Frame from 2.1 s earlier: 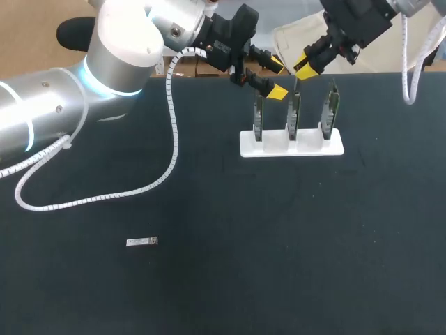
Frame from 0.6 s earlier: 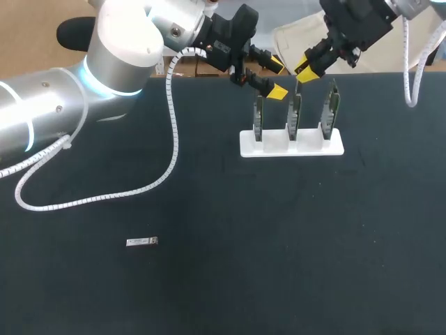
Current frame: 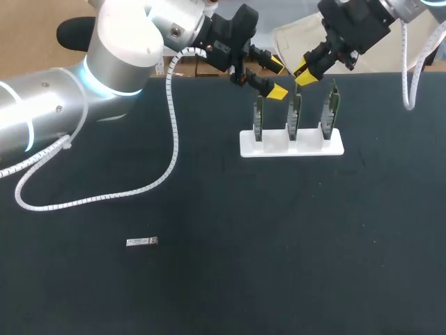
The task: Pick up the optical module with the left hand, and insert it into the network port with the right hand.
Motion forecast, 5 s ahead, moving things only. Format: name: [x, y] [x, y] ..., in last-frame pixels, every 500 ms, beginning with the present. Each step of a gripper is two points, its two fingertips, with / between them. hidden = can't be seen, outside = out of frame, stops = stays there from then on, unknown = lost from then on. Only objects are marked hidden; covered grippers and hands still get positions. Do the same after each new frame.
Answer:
silver optical module: [298, 84] [298, 84] [298, 84] [298, 84] [298, 84] [298, 84] [298, 84] [297, 87] [297, 91] [296, 94] [296, 95]
robot's right gripper: [298, 81]/[296, 76] [300, 86]/[294, 69] [312, 82]/[303, 57] [324, 78]/[316, 58] [319, 67]/[317, 64] [305, 67]/[305, 67] [296, 66]/[296, 66] [294, 69]/[294, 69] [293, 79]/[293, 78] [293, 81]/[293, 81] [293, 83]/[293, 82]

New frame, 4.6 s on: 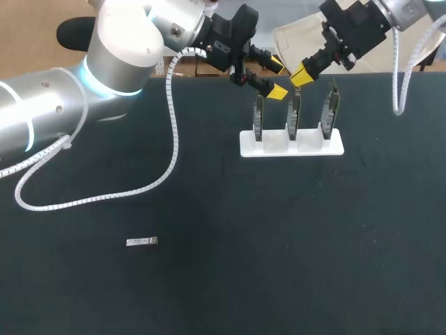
robot's right gripper: [294, 82]/[293, 82] [294, 83]/[294, 83] [292, 77]/[291, 77] [321, 59]/[321, 59] [339, 66]/[339, 66] [343, 70]/[343, 70] [352, 73]/[352, 73] [355, 75]/[355, 75] [355, 77]/[354, 75] [360, 84]/[349, 69] [362, 85]/[348, 68]

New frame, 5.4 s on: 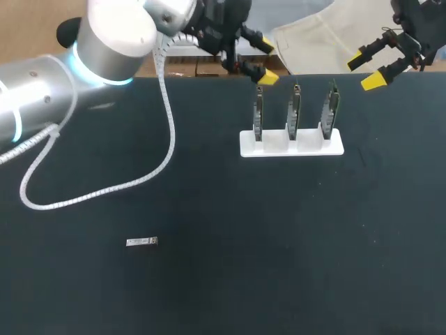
robot's left gripper: [271, 51]/[274, 78] [230, 39]/[232, 70] [183, 63]/[186, 98] [172, 65]/[181, 104] [161, 82]/[172, 119] [138, 136]/[143, 176] [122, 170]/[129, 208] [124, 188]/[129, 226] [124, 209]/[128, 247] [122, 219]/[125, 257] [122, 224]/[124, 261]

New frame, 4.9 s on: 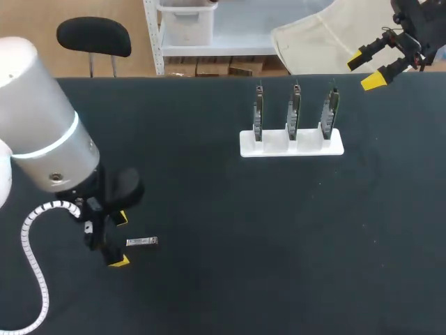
robot's left gripper: [122, 224]/[123, 261] [122, 228]/[123, 265] [127, 222]/[127, 260] [131, 221]/[131, 259] [132, 225]/[132, 263] [132, 227]/[132, 265] [130, 227]/[130, 265] [131, 226]/[131, 263] [134, 225]/[134, 262] stops

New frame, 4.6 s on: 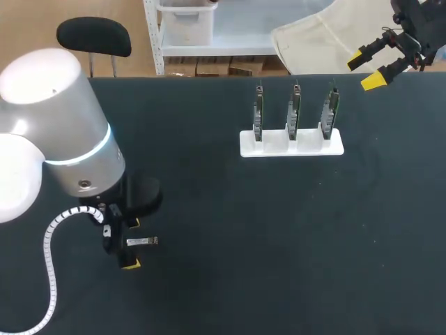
silver optical module: [142, 241] [142, 241] [142, 242] [142, 244] [157, 193] [169, 156] [176, 145] [200, 115] [228, 84] [233, 78] [256, 63]
robot's left gripper: [134, 227]/[135, 264] [134, 228]/[134, 265] [133, 235]/[133, 257] [130, 244]/[130, 250] [144, 196]/[145, 202] [156, 158]/[157, 164] [156, 158]/[157, 164] [197, 105]/[198, 111] [224, 81]/[226, 87] [223, 81]/[224, 87] [245, 66]/[247, 72]

